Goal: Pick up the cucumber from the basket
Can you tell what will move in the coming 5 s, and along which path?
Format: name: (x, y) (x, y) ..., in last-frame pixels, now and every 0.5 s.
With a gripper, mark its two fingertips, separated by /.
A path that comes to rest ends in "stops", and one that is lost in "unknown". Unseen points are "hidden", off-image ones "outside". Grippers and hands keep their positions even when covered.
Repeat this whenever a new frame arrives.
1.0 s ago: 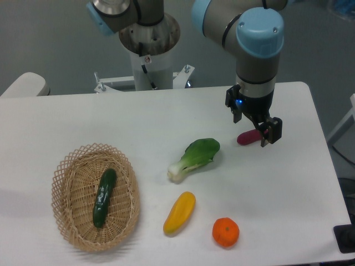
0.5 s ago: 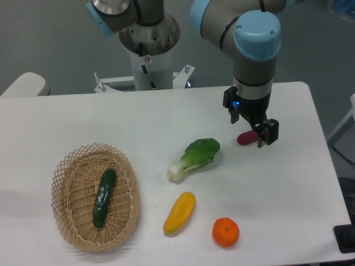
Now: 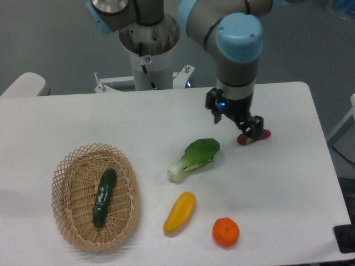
dark green cucumber: (104, 198) (104, 198) (104, 198) (104, 198) (104, 198) (104, 198) (104, 198) (103, 201) (108, 207) (156, 191) (216, 170)
gripper: (247, 140)/(220, 121) (197, 144)/(166, 133) (147, 166)/(114, 159) (130, 185)/(99, 177) (121, 193)/(91, 184) (119, 195)/(91, 186) (114, 196)/(99, 191) (110, 197)/(104, 195) (108, 202)/(101, 200) (156, 192)/(149, 189) (225, 166)/(218, 163)

